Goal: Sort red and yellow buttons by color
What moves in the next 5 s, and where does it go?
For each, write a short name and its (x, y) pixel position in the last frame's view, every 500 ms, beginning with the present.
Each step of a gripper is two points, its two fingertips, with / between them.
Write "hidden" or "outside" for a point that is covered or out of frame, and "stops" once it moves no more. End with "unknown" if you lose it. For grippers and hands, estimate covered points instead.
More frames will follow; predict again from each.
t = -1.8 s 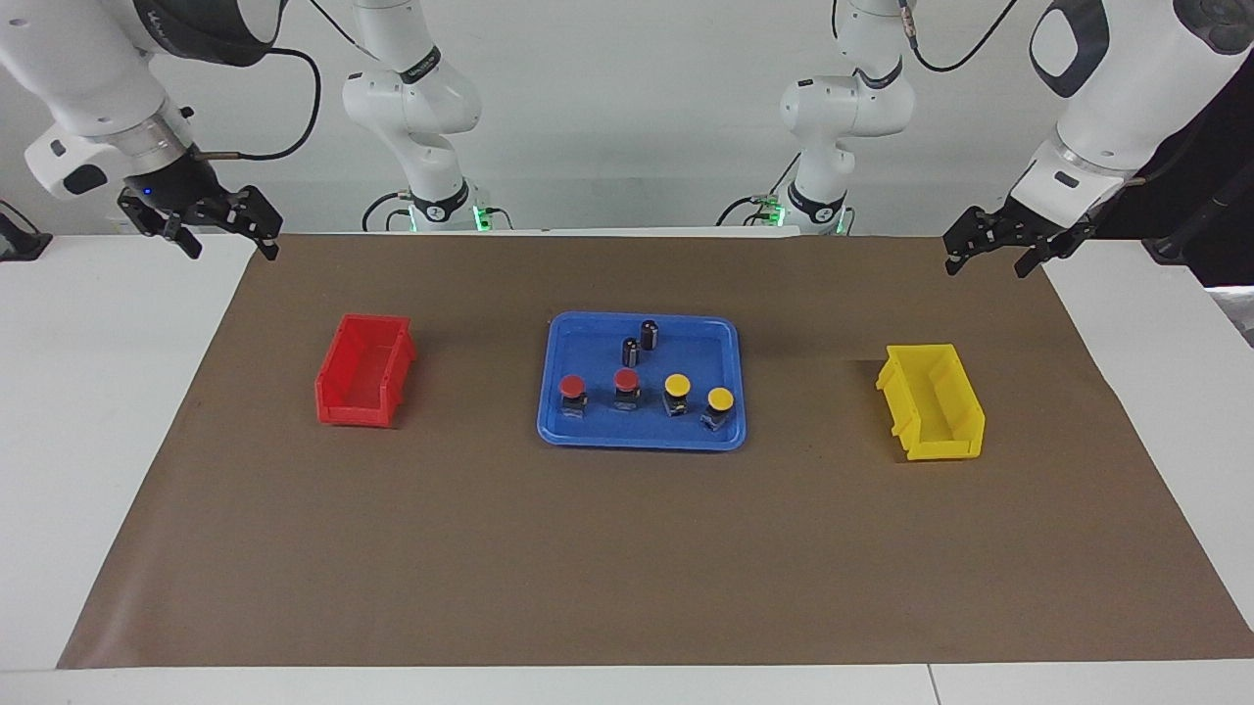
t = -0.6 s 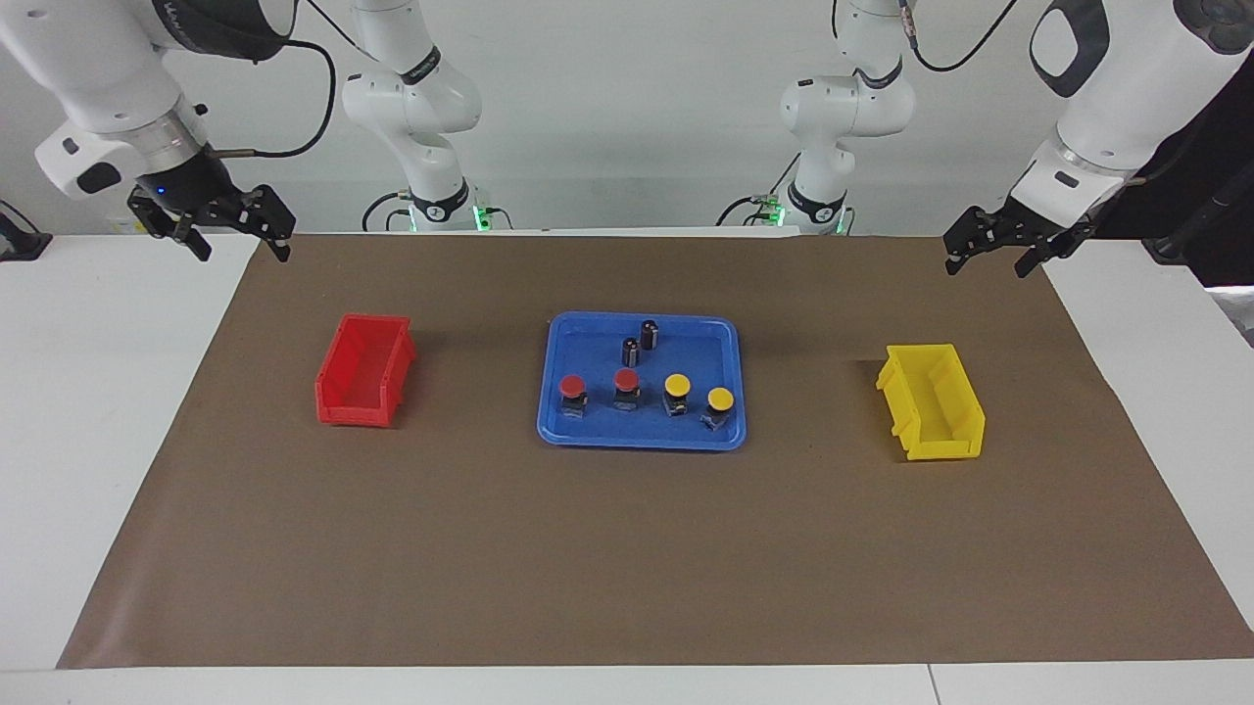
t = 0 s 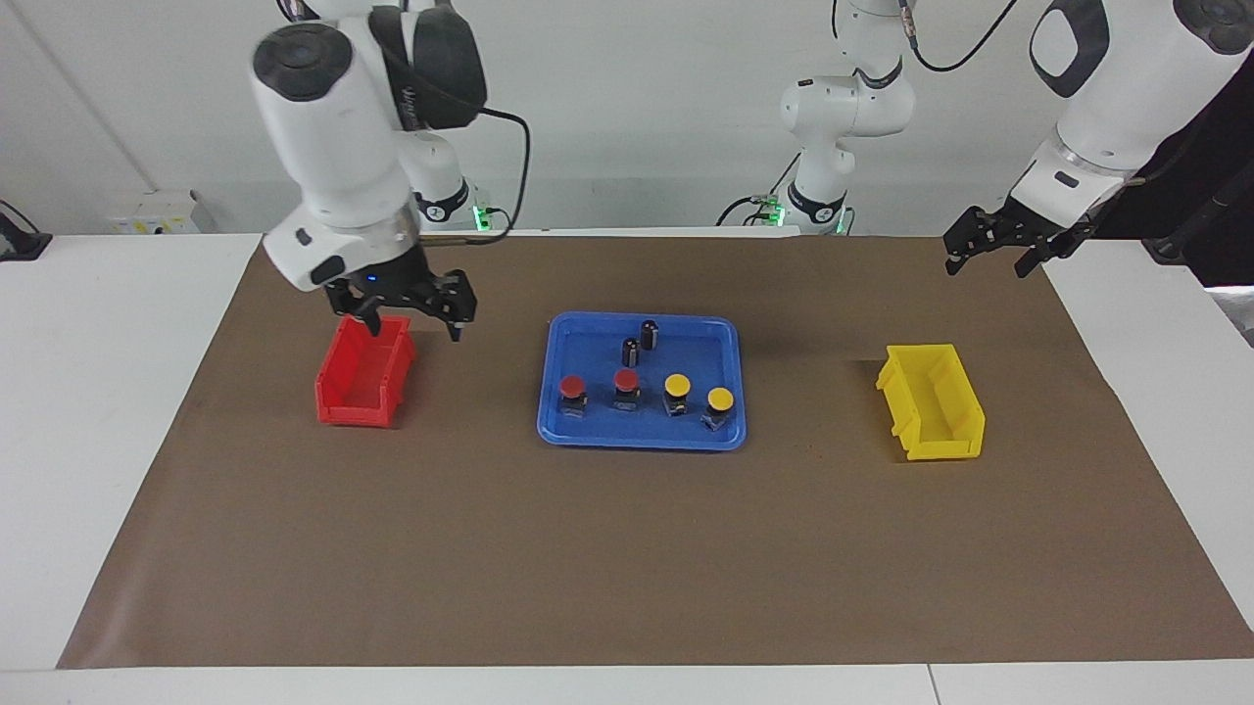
red button: (572, 396) (572, 396) (572, 396) (572, 396) (572, 396) (571, 397) (526, 379) (422, 341) (359, 325) (364, 338) (368, 347)
robot's right gripper: (383, 332)/(456, 337) (527, 392)/(586, 394) (533, 395)/(587, 396) (543, 392)/(589, 392) (548, 395)/(587, 395) (566, 393)/(594, 393) (543, 389)/(565, 390) (374, 326)/(398, 325) (351, 321)/(372, 318) (356, 338)/(377, 335) (367, 348)/(388, 345)

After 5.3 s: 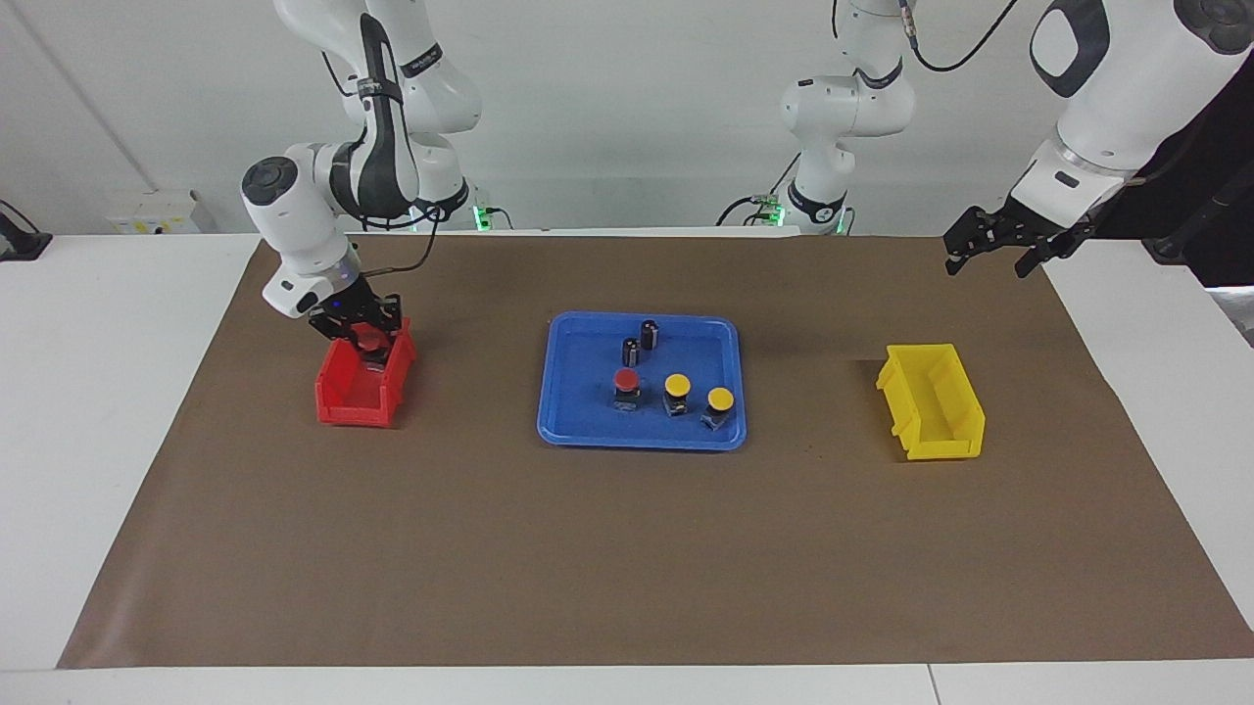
yellow button: (719, 407) (719, 407) (719, 407) (719, 407) (725, 400) (768, 367) (841, 368) (914, 370) (932, 373) stops
robot's left gripper: (955, 269)/(1020, 270) (913, 278)/(978, 279) (742, 370)/(793, 360) (715, 398)/(758, 386) (705, 401)/(735, 392) (772, 334)/(796, 327) (951, 336)/(976, 333) (930, 358)/(954, 357) (927, 370)/(949, 369) (922, 370)/(955, 369) (949, 333)/(1006, 331)
robot's right gripper: (361, 348)/(393, 343) (340, 335)/(375, 329) (419, 326)/(464, 321) (476, 323)/(527, 320) (475, 324)/(527, 322) (479, 326)/(530, 324) (588, 355)/(637, 354) (602, 388)/(645, 387) (608, 391)/(647, 390) (608, 392)/(642, 392) (614, 393)/(637, 393)

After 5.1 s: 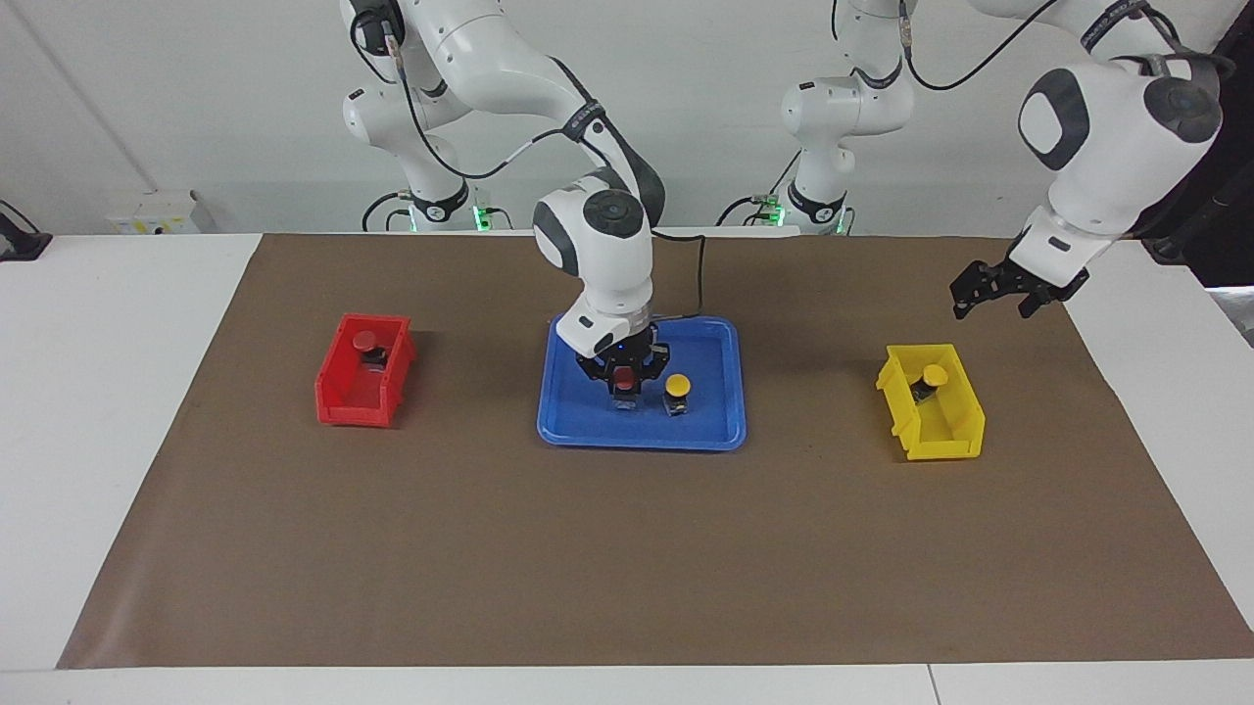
red button: (623, 386) (481, 359) (346, 348) (344, 363) (352, 371) (361, 380) stops
yellow button: (676, 394) (676, 394) (676, 394) (676, 394) (676, 394) (677, 393) (710, 390) (831, 392) (951, 393) (951, 405) (944, 419)
robot's left gripper: (962, 314)/(1023, 312) (969, 265)/(1036, 265) (799, 327)/(857, 323) (668, 373)/(722, 365) (650, 394)/(701, 386) (660, 392)/(698, 384) (680, 374)/(704, 368) (886, 342)/(912, 335) (960, 382)/(985, 378) (945, 395)/(969, 392) (936, 415)/(959, 412)
robot's right gripper: (613, 392)/(637, 392) (463, 348)/(491, 348) (318, 349)/(345, 346) (332, 365)/(358, 362) (336, 373)/(361, 370) (347, 382)/(371, 379) (344, 382)/(375, 378) (290, 337)/(353, 330) (226, 256)/(296, 255) (217, 268)/(288, 268) (213, 266)/(286, 266)

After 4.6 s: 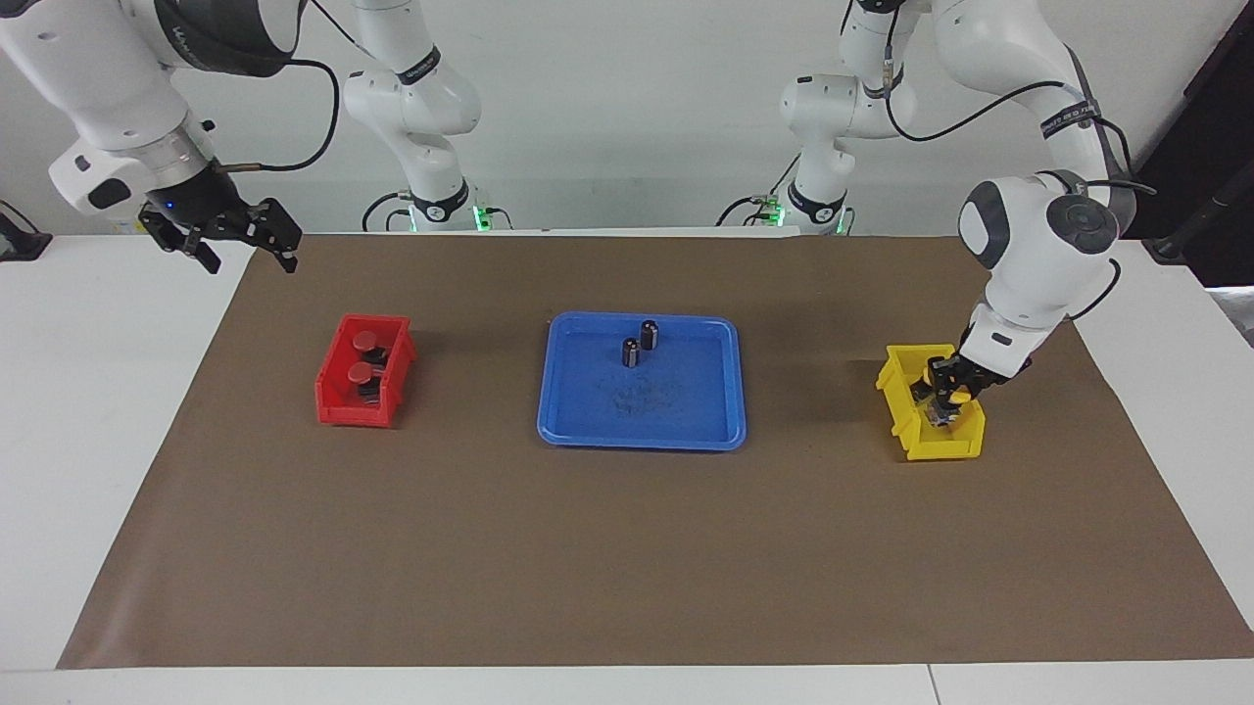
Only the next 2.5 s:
robot's left gripper: (943, 400)/(967, 396) (936, 416)/(960, 413) (930, 418)/(964, 414) (947, 382)/(1006, 376) (952, 303)/(1015, 303) unknown

